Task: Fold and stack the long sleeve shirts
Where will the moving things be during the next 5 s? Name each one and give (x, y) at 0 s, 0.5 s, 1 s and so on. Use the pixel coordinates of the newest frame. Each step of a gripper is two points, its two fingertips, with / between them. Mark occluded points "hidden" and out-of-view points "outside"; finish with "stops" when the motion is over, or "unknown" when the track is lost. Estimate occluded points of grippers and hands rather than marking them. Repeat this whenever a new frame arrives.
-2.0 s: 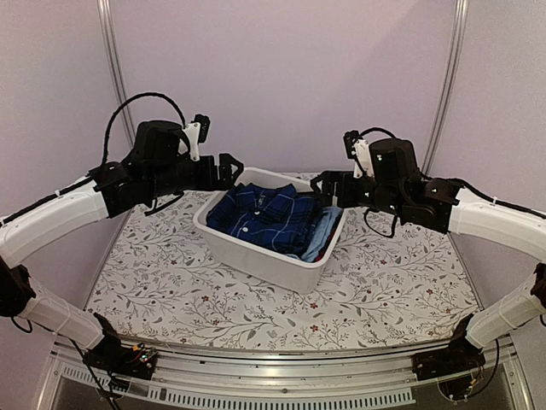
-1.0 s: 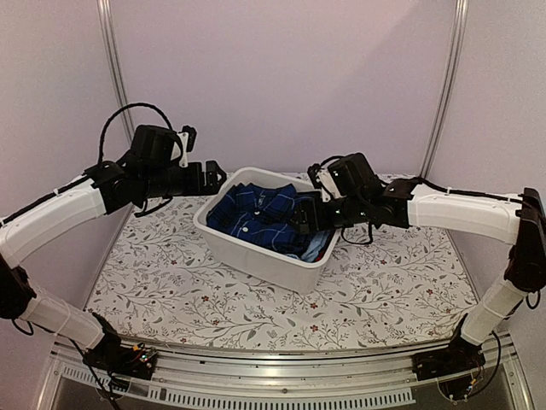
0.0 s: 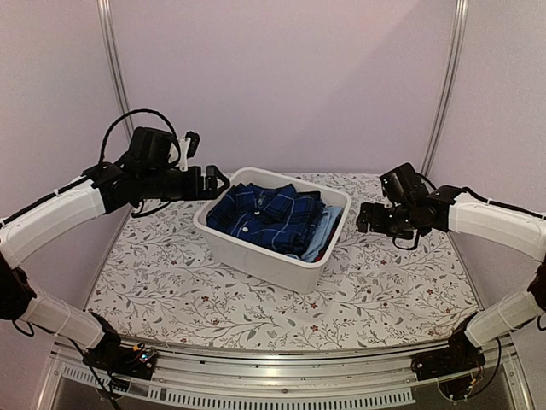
white plastic bin: (271, 231) (267, 229) (211, 226) (192, 228) (183, 229) (165, 230) (137, 234) (128, 236) stops
blue plaid long sleeve shirt: (264, 218) (259, 217) (201, 214) (182, 216) (173, 217) (157, 219) (126, 226) (117, 227) stops
robot's left gripper: (199, 187)/(229, 184) (197, 182)/(227, 179) (195, 178)/(224, 174) (226, 177)/(255, 172) (272, 172)/(306, 169) (253, 198)/(284, 193) (208, 220)/(240, 214) (189, 221)/(220, 214) (194, 197)/(227, 190) (135, 191)/(169, 178) (123, 221)/(146, 213)
robot's right gripper: (357, 222)/(390, 228) (341, 212)/(370, 218) (271, 215)/(300, 216) (245, 235)/(274, 233) (314, 223)/(344, 228) (316, 224)/(346, 228) (317, 227)/(347, 231) (315, 227)/(344, 231) (316, 228)/(346, 232) (321, 220)/(352, 222) (330, 203)/(361, 205)

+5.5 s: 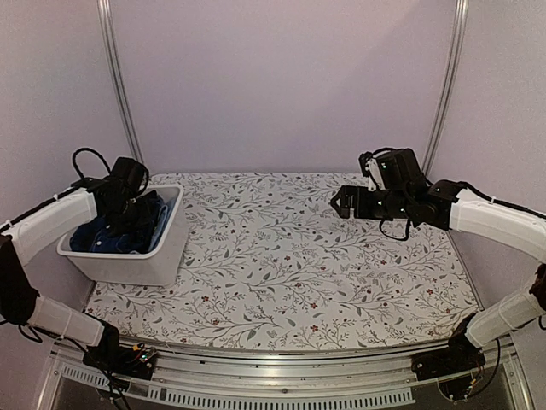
blue plaid long sleeve shirt: (116, 227) (130, 213) (241, 100) (308, 199) (315, 257) (316, 269) (316, 269) (316, 268) (317, 268) (323, 251) (330, 230)
robot's left gripper: (137, 224)/(139, 223) (134, 174)/(134, 174) (220, 52)/(220, 51) (295, 167)/(297, 167) (246, 194)/(261, 191) (275, 243)/(293, 244) (279, 252)/(299, 252) (292, 245)/(308, 246) (295, 242)/(295, 242) (263, 179)/(263, 179) (227, 124)/(227, 124)
robot's right gripper: (332, 202)/(363, 205) (332, 202)/(363, 204) (337, 185)/(370, 187) (381, 185)/(414, 192) (355, 219)/(386, 221) (341, 243)/(367, 243) (336, 244)/(356, 250) (337, 242)/(351, 247) (347, 240)/(348, 240) (382, 169)/(383, 169) (456, 85)/(456, 85)

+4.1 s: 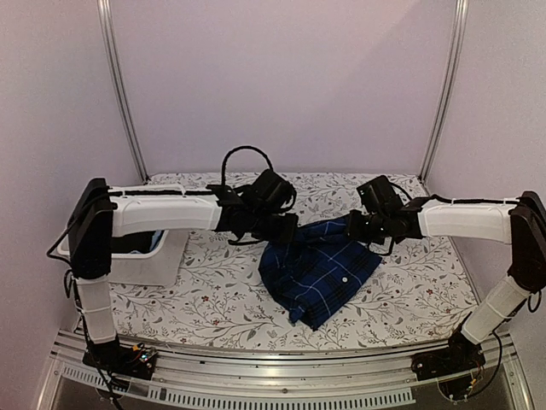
blue plaid long sleeve shirt: (317, 267) (324, 246) (332, 224) (335, 213) (315, 276) (314, 281) (314, 281) (314, 281) (315, 280) (325, 272) (331, 261)
robot's left gripper: (290, 232)/(290, 232) (251, 164)/(251, 164) (224, 105)/(224, 105) (241, 133)/(241, 133) (245, 201)/(245, 201) (235, 197)/(252, 195) (261, 209)/(278, 209) (277, 240)/(293, 240) (277, 257)/(293, 258) (276, 243)/(292, 244) (272, 246)/(289, 247)
robot's right gripper: (351, 230)/(351, 230) (399, 144)/(400, 144) (474, 62)/(474, 62) (389, 111)/(389, 111) (392, 201)/(392, 201) (379, 210)/(401, 210) (358, 209)/(374, 211) (347, 213)/(363, 214) (334, 221)/(349, 222) (352, 202)/(368, 204) (344, 196)/(368, 198)

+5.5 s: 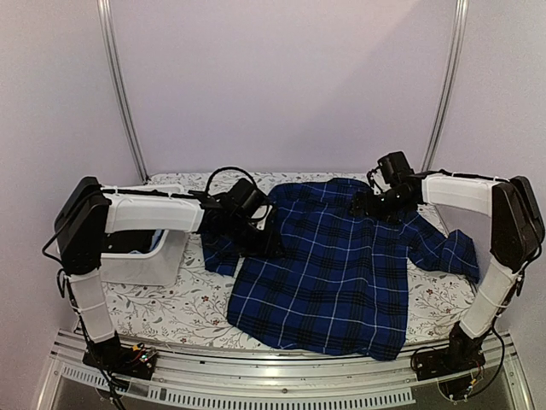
blue plaid long sleeve shirt: (331, 261) (332, 262) (338, 262) (343, 261) (343, 261) (343, 261) (344, 261) (345, 260) (350, 264) stops
robot's left gripper: (269, 255)/(285, 256) (272, 285)/(289, 289) (291, 297)/(308, 301) (248, 253)/(268, 255) (221, 250)/(240, 252) (218, 263)/(233, 265) (218, 254)/(218, 254) (226, 204)/(226, 204) (299, 221)/(299, 221) (308, 234)/(319, 240) (249, 258)/(263, 260)
robot's right gripper: (349, 212)/(377, 216) (354, 240)/(380, 247) (375, 228)/(398, 238) (358, 232)/(384, 238) (347, 234)/(375, 237) (345, 230)/(373, 233) (345, 223)/(373, 227) (341, 217)/(370, 220) (349, 215)/(379, 219) (349, 222)/(379, 227) (314, 247)/(344, 244)

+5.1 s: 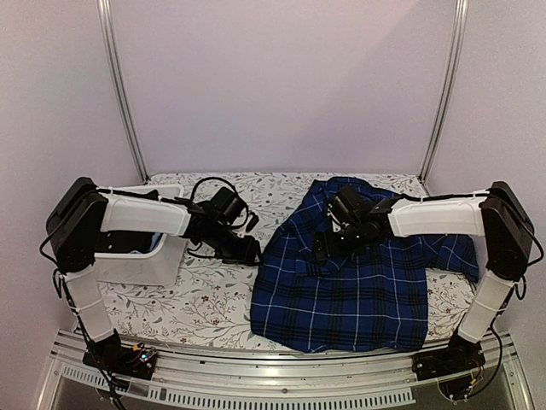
blue plaid long sleeve shirt: (351, 266) (340, 257) (333, 253) stops
robot's left gripper: (249, 262)/(263, 263) (254, 273)/(260, 272) (251, 268)/(251, 268) (232, 276)/(241, 275) (225, 272)/(235, 271) (220, 276)/(230, 276) (220, 293)/(234, 294) (228, 305)/(228, 305) stops
robot's right gripper: (315, 251)/(344, 248) (302, 238)/(321, 237) (293, 232)/(317, 228) (264, 245)/(290, 236) (274, 245)/(293, 239) (279, 240)/(292, 236) (276, 238)/(294, 233) (274, 233)/(296, 228) (273, 234)/(294, 228) (277, 243)/(297, 238) (285, 236)/(289, 235)

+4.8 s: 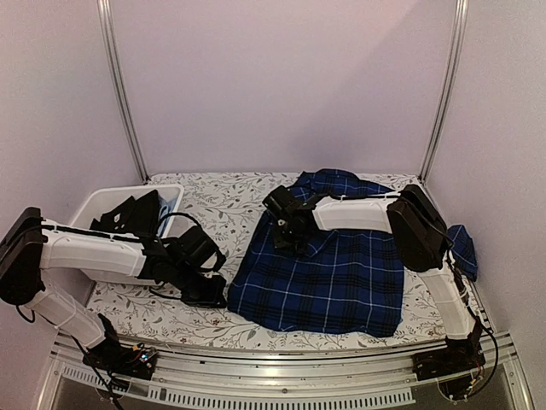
robot's left gripper: (226, 306)/(226, 306) (223, 305)/(226, 305) (222, 300)/(238, 300) (239, 297)/(239, 297) (218, 304)/(225, 304) (212, 294)/(225, 293) (232, 289)/(232, 289) (285, 289)/(285, 289) (279, 298)/(293, 302) (236, 299)/(249, 301) (235, 308)/(244, 309)
robot's right gripper: (281, 239)/(292, 236) (288, 220)/(289, 220) (320, 182)/(321, 182) (338, 171)/(339, 171) (331, 153)/(331, 153) (326, 97)/(326, 97) (334, 83)/(334, 83) (364, 93)/(364, 93) (374, 123)/(375, 123) (335, 174)/(351, 170) (277, 195)/(291, 191)

